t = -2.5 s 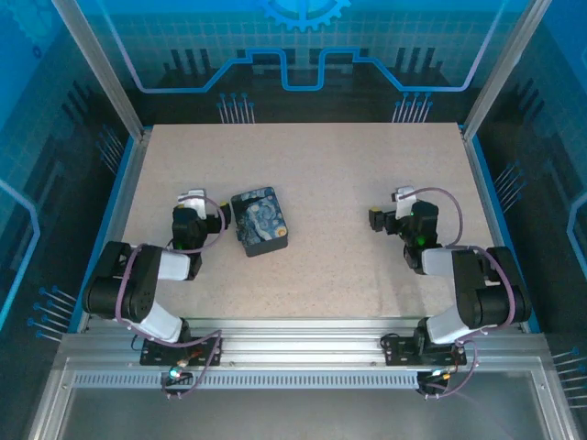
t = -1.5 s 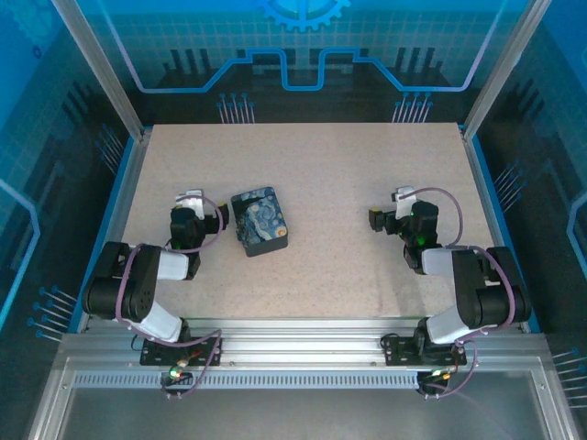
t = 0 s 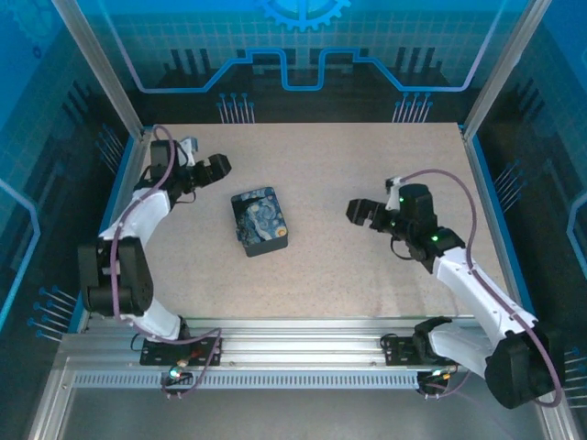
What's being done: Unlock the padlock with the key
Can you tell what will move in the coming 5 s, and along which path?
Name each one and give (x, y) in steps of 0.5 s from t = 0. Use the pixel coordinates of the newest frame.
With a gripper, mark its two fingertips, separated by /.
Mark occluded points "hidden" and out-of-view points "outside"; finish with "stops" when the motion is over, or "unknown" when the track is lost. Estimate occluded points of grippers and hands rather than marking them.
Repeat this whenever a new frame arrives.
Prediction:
blue Starry Night tin box: (260, 221) (260, 221) (260, 222) (263, 226) (264, 224) (264, 222) (267, 223) (288, 219) (305, 215) (310, 212) (310, 212)
small blue padlock: (239, 235) (239, 235) (239, 235) (242, 237) (246, 239) (250, 241) (255, 243) (283, 241) (306, 238) stops
robot's left gripper: (205, 175)/(227, 165) (233, 189)/(253, 181) (240, 194)/(258, 189) (242, 200)/(258, 195) (239, 206)/(255, 201) (231, 201)/(249, 195) (235, 206)/(252, 199) (254, 213)/(269, 208) (277, 219)/(292, 213) (278, 215)/(294, 209) (267, 210)/(283, 203)
robot's right gripper: (351, 206)/(378, 212) (316, 247)/(343, 251) (284, 262)/(309, 265) (267, 251)/(285, 255) (280, 232)/(296, 239) (284, 226)/(301, 234) (283, 229)/(299, 236) (302, 215)/(316, 222) (320, 199)/(336, 206) (321, 199)/(338, 206) (338, 195)/(357, 203)

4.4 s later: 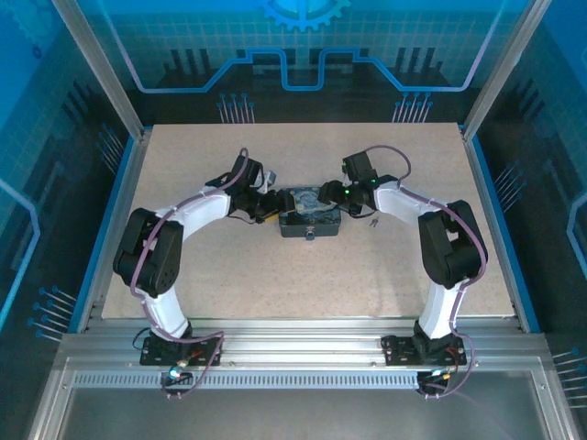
small silver keys: (374, 223) (374, 223) (374, 223) (374, 223) (374, 223) (373, 224) (365, 206) (342, 201) (330, 202) stops
robot's left gripper: (279, 216)/(294, 209) (272, 213)/(288, 206) (266, 218)/(284, 213) (281, 247)/(300, 247) (287, 250)/(306, 250) (286, 253)/(305, 252) (291, 243)/(309, 242) (304, 203)/(318, 205) (321, 199)/(324, 205) (326, 205)/(327, 209) (326, 208)/(327, 210)
robot's right gripper: (321, 199)/(337, 206) (330, 198)/(348, 206) (368, 199)/(382, 204) (374, 214)/(383, 217) (375, 217)/(381, 219) (377, 219)/(377, 219) (370, 199)/(371, 199) (343, 195)/(343, 195) (329, 196)/(329, 196) stops

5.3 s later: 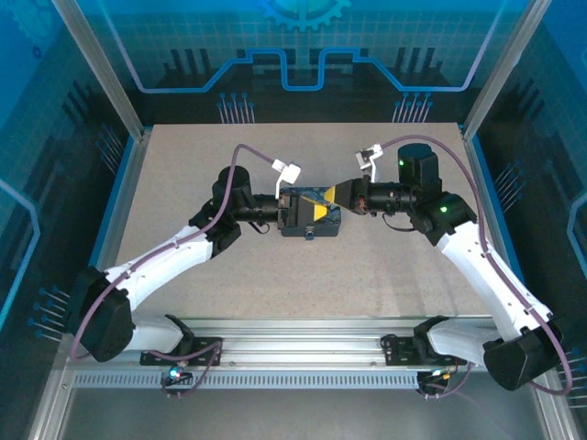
small silver keys: (328, 204) (326, 209) (320, 221) (313, 235) (315, 235) (315, 236) (315, 236) (314, 229) (320, 213) (324, 191) (316, 185)
robot's left gripper: (326, 210)/(326, 211) (323, 214)/(323, 214) (316, 222)/(316, 222) (309, 236)/(309, 236) (311, 237)/(311, 237) (313, 234)/(313, 234) (311, 235)/(311, 235) (299, 224)/(305, 227) (288, 213)/(305, 208) (292, 189)/(300, 175) (312, 190)/(316, 174)
robot's right gripper: (327, 196)/(327, 197) (328, 200)/(329, 201) (335, 213)/(341, 214) (332, 219)/(337, 219) (320, 223)/(323, 221) (316, 227)/(318, 225) (316, 229)/(316, 229) (319, 228)/(319, 228) (324, 210)/(325, 210) (326, 189)/(327, 189) (317, 184)/(317, 183)

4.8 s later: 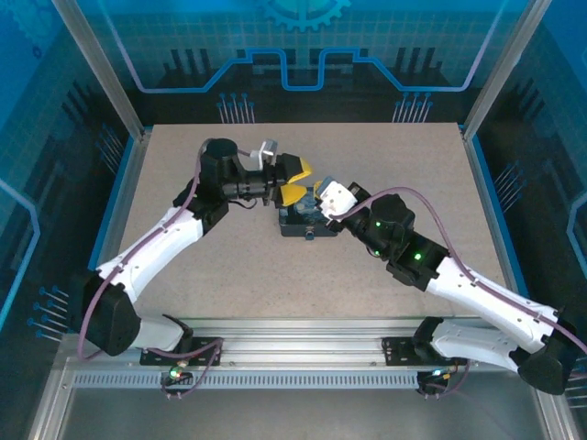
small silver keys: (316, 185) (315, 185) (311, 184) (303, 183) (294, 185) stops
robot's left gripper: (306, 189)/(311, 172) (314, 183)/(316, 172) (316, 178)/(316, 177) (309, 175)/(309, 175) (292, 178)/(292, 178) (292, 181)/(292, 181) (300, 183)/(300, 183) (297, 175)/(297, 175) stops
robot's right gripper: (318, 185)/(319, 184) (315, 186)/(316, 186) (315, 189)/(315, 189) (316, 203)/(325, 191) (321, 208)/(350, 192) (315, 190)/(321, 190) (306, 181)/(307, 182) (302, 186)/(303, 187) stops

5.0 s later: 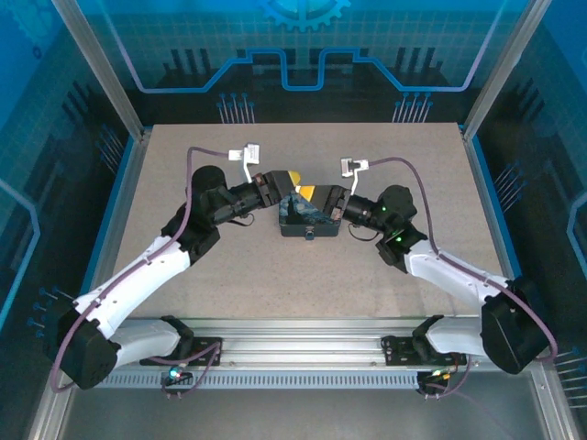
small silver keys: (298, 188) (303, 192) (305, 195) (306, 193) (302, 191) (301, 189) (304, 189) (320, 193) (345, 206) (352, 215) (355, 219)
robot's left gripper: (294, 177)/(298, 176) (298, 181)/(303, 179) (304, 186)/(305, 186) (304, 186)/(304, 186) (302, 185)/(302, 185) (300, 183)/(300, 183) (300, 181)/(300, 181) (290, 188)/(299, 183) (285, 234)/(300, 229) (288, 235)/(304, 229) (285, 221)/(302, 214)
robot's right gripper: (302, 190)/(302, 190) (308, 196)/(308, 196) (309, 198)/(309, 198) (311, 196)/(313, 196) (308, 194)/(310, 194) (303, 195)/(304, 195) (305, 194)/(305, 194) (327, 194)/(327, 194) (351, 211)/(351, 211) (359, 221)/(359, 221) (358, 223)/(359, 223)

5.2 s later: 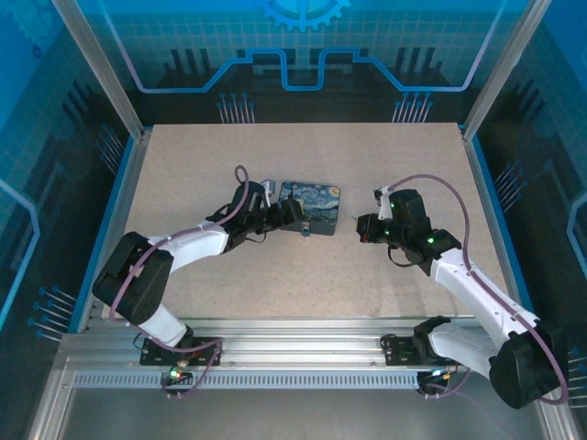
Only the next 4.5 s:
small silver keys: (355, 219) (352, 199) (348, 181) (346, 178) (343, 185) (341, 187) (340, 187) stops
robot's left gripper: (283, 217)/(300, 211) (282, 237)/(304, 233) (292, 234)/(315, 239) (297, 231)/(321, 238) (309, 233)/(329, 240) (310, 232)/(328, 237) (308, 230)/(330, 235) (304, 231)/(320, 234) (311, 231)/(326, 233) (310, 228)/(328, 229)
robot's right gripper: (359, 223)/(359, 223) (356, 202)/(356, 202) (349, 185)/(350, 185) (350, 177)/(351, 177) (347, 185)/(347, 185) (345, 184)/(345, 184) stops

